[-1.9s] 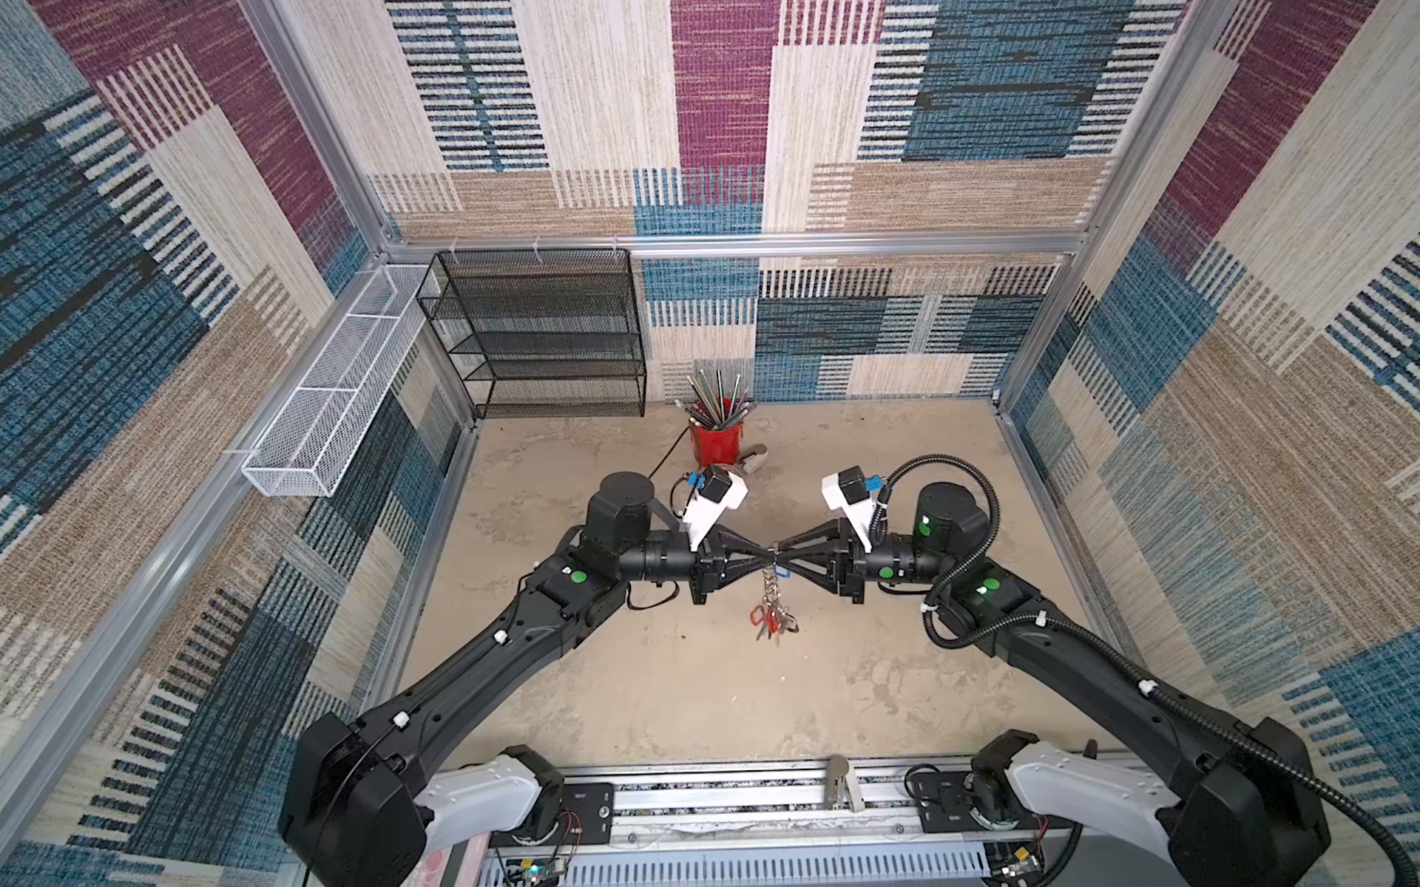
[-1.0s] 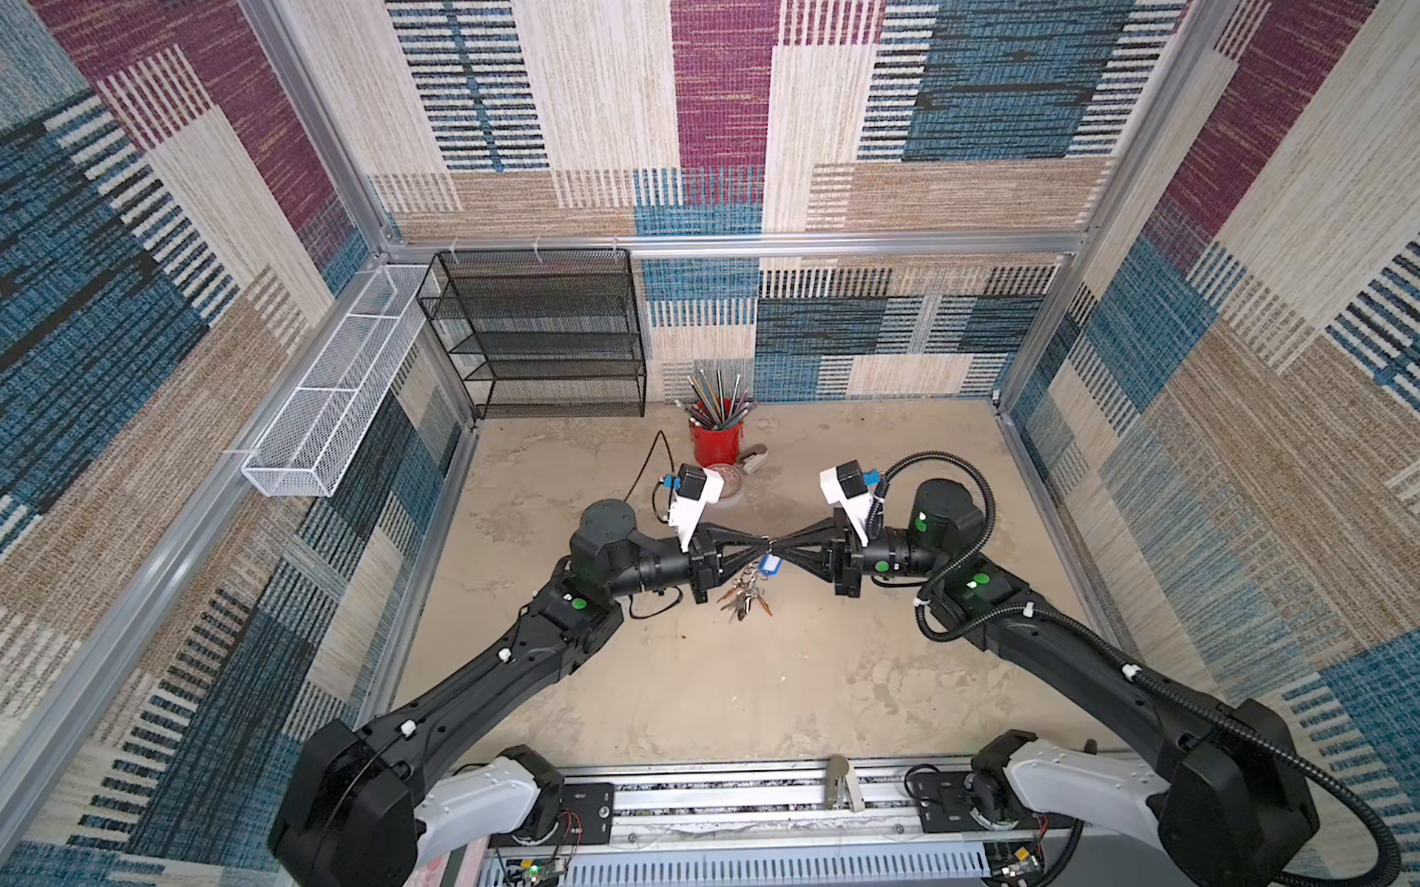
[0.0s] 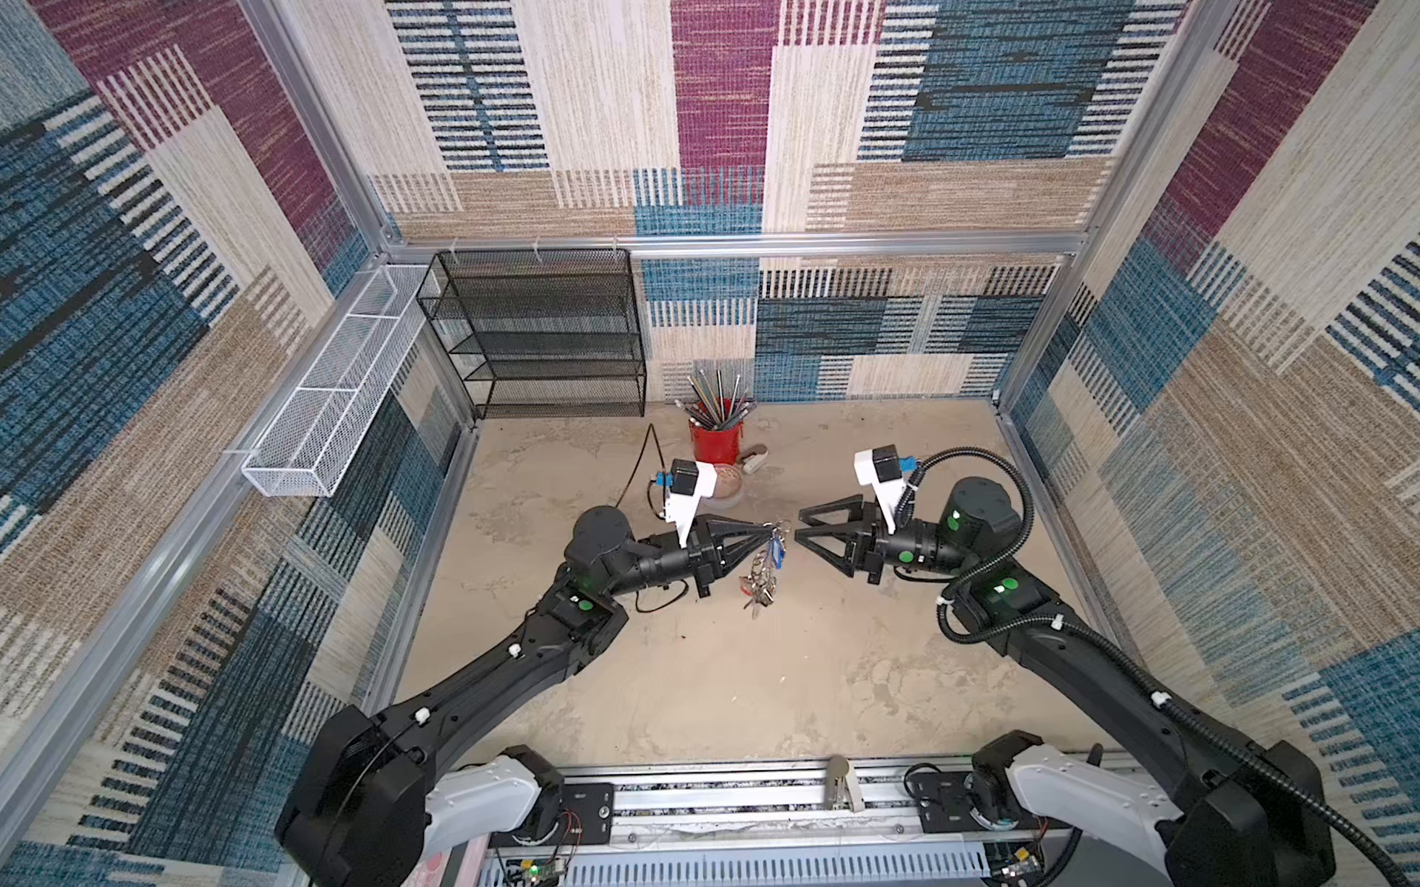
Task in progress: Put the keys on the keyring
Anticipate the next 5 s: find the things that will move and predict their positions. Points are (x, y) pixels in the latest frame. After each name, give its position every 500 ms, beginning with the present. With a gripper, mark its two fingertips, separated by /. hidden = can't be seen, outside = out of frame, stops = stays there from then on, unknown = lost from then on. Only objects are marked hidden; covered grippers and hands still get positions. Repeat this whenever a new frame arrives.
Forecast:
right gripper: (799, 514)/(794, 534) (788, 523)/(785, 541) (783, 528)/(783, 539) (783, 532)/(783, 537) (782, 533)/(782, 537) (778, 534)/(778, 540) (780, 526)/(780, 536) (792, 507)/(790, 524) (787, 512)/(786, 529) (778, 525)/(777, 539) (777, 530)/(777, 539)

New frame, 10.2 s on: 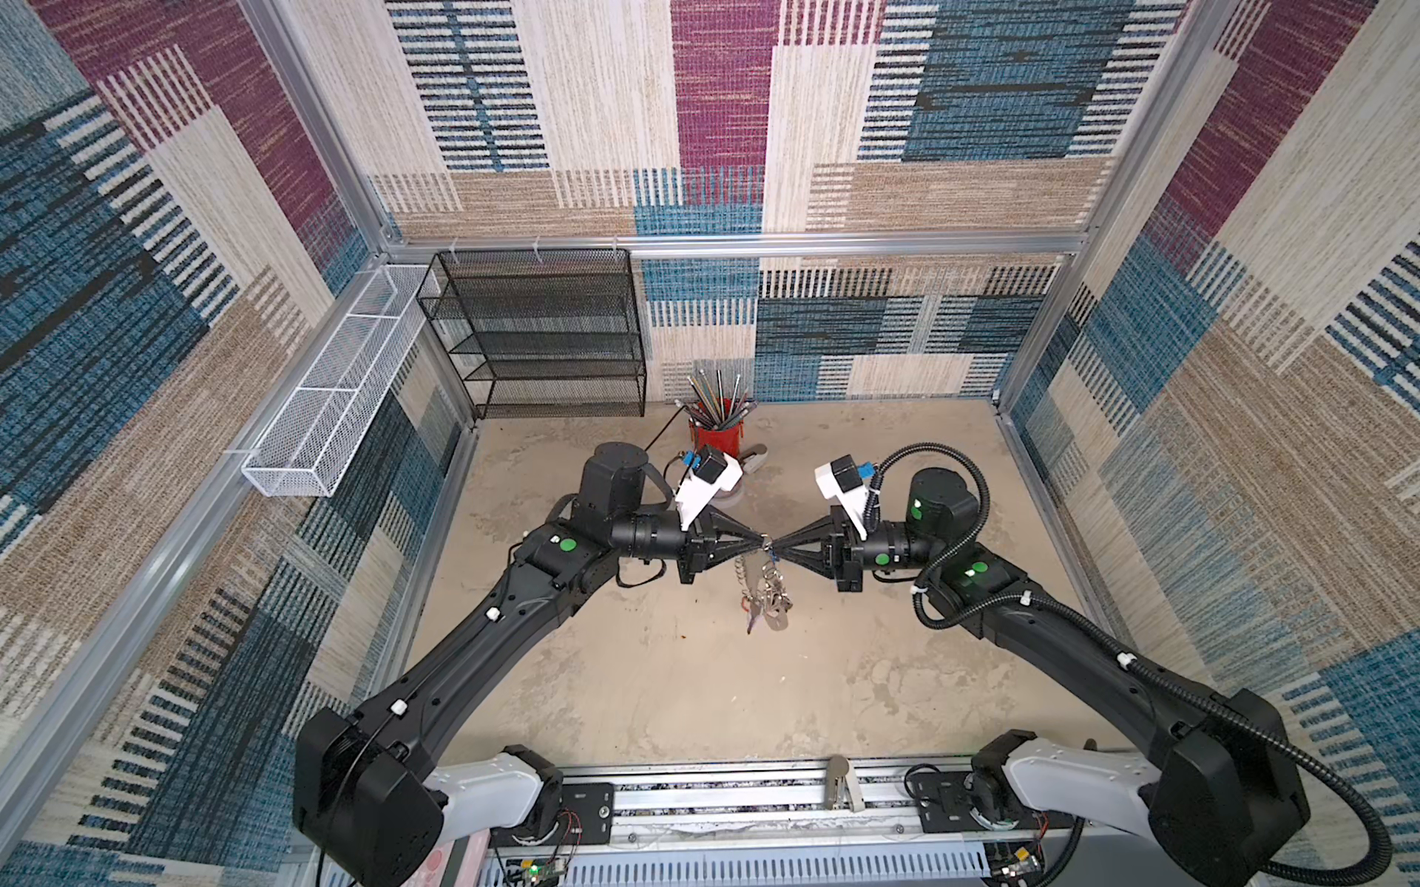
large metal keyring with keys: (763, 583) (747, 581) (741, 562) (760, 571) (756, 574) (749, 573) (760, 575) stops

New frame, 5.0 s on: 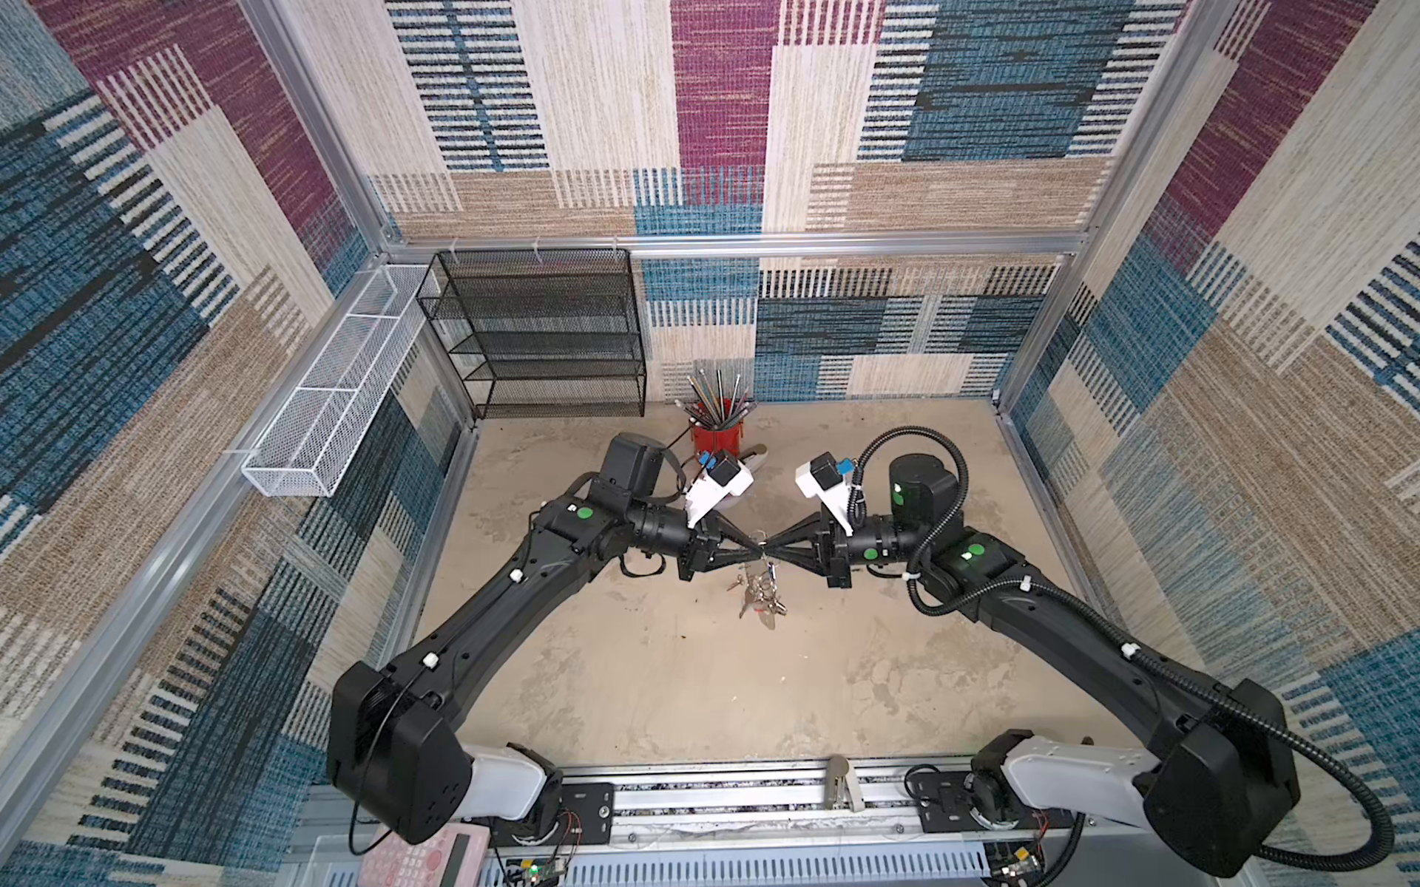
large metal keyring with keys: (761, 585) (768, 585) (763, 577) (750, 574) (730, 565) (754, 569) (776, 579) stops
right gripper: (766, 541)/(766, 548) (774, 530)/(772, 546) (770, 537)/(770, 543) (768, 534)/(768, 541) (766, 537)/(766, 545) (777, 527)/(776, 541) (796, 509)/(789, 528) (793, 511)/(788, 529) (780, 524)/(780, 534) stops

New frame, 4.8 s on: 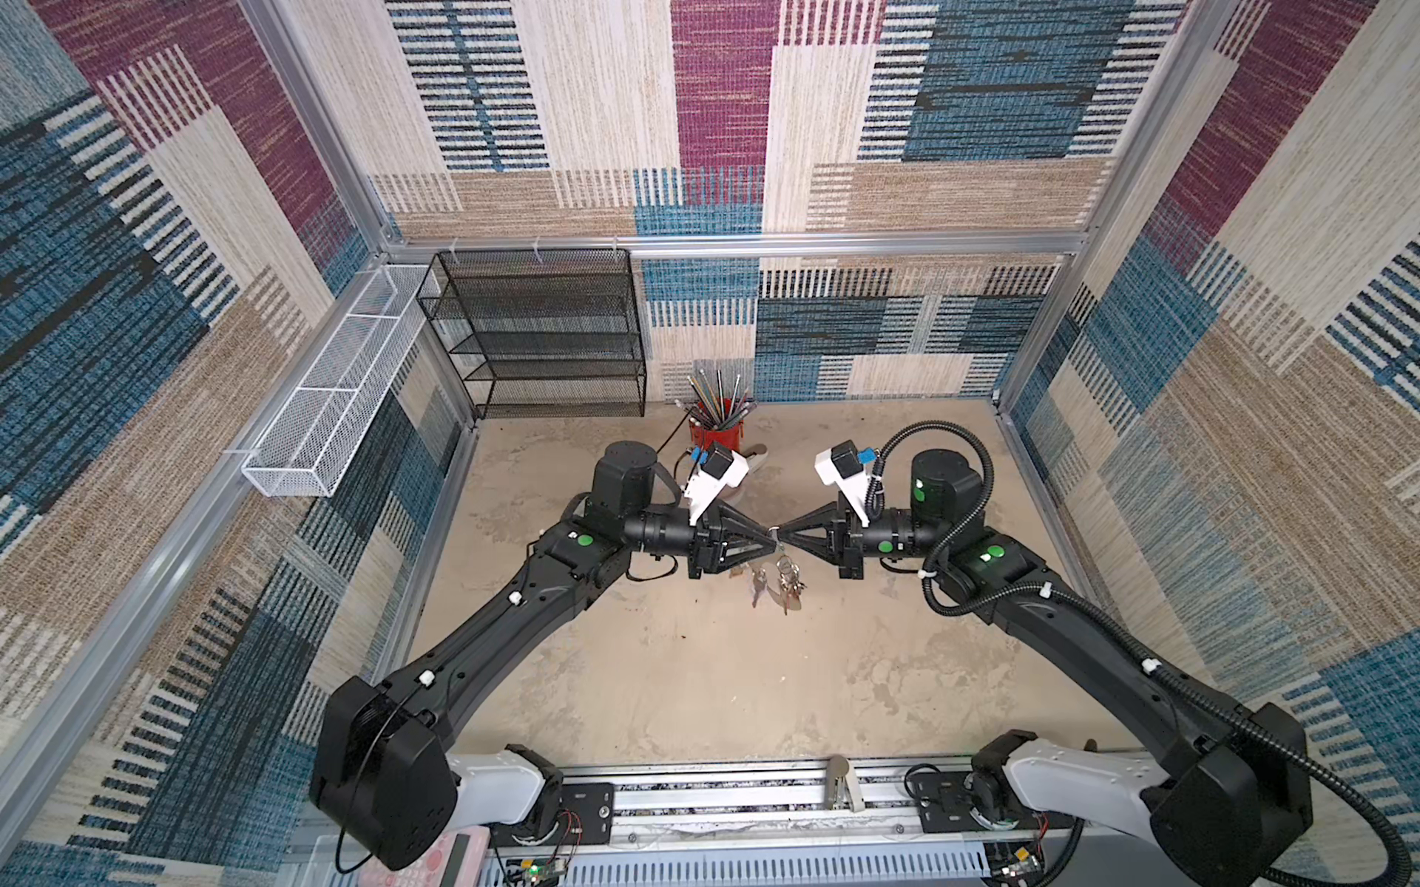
right gripper: (777, 528)/(777, 534) (772, 533)/(772, 539) (780, 521)/(777, 536) (796, 506)/(788, 530) (783, 523)/(781, 546) (779, 528)/(777, 543) (780, 525)/(779, 536) (779, 524)/(779, 530) (779, 526)/(779, 532) (785, 526)/(788, 537) (805, 506)/(794, 521)

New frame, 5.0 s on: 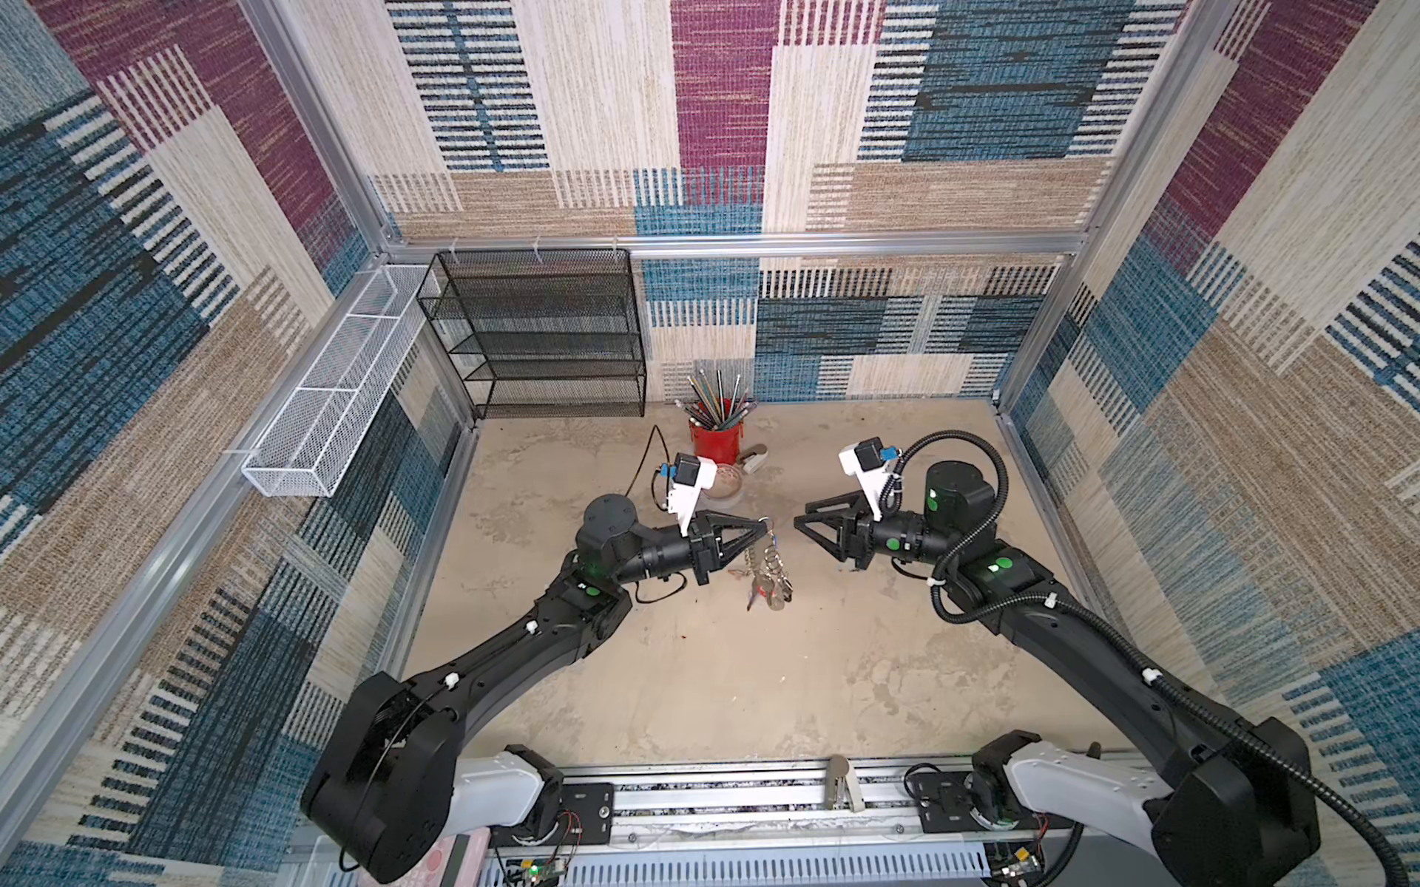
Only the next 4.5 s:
key with blue tag: (774, 554) (785, 547) (784, 544) (754, 552) (734, 568) stops
left gripper: (768, 523)/(768, 528) (785, 518)/(785, 522) (782, 522)/(782, 526) (732, 537)/(730, 543) (701, 530)/(701, 541) (643, 466)/(659, 508) (546, 509)/(598, 513) (483, 535)/(553, 515) (491, 539)/(567, 520) (501, 541)/(579, 526)
right gripper: (805, 506)/(794, 521) (819, 494)/(849, 534) (830, 491)/(856, 531) (830, 490)/(856, 530) (830, 492)/(856, 532) (859, 477)/(865, 523) (910, 503)/(955, 530) (932, 508)/(1001, 525) stops

